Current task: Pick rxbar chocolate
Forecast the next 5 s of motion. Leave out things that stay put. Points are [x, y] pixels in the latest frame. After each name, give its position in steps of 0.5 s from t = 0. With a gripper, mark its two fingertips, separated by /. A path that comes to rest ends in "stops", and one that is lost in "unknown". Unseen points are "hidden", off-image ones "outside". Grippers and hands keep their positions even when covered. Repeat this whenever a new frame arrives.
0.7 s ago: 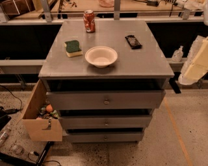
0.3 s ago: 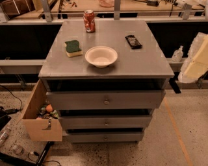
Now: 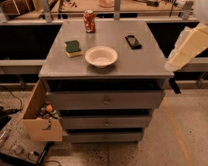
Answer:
robot gripper: [170, 69]/[167, 66] [153, 55]/[151, 53] [143, 44]/[141, 42] [141, 39]/[140, 37] [136, 36]/[135, 34] [129, 34]/[128, 32] [123, 35]/[122, 33] [122, 40]/[121, 38] [122, 44]/[121, 42] [122, 47]/[122, 45] [122, 46]/[122, 44]

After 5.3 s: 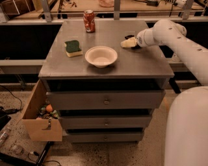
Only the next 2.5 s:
black rxbar chocolate bar: [134, 42] [130, 43] [130, 41] [131, 35] [133, 21] [138, 11]
robot gripper: [123, 45]/[122, 43] [124, 44]/[123, 42] [125, 42]/[124, 40] [126, 36]/[125, 33] [128, 20]/[127, 18] [135, 6]/[134, 5]

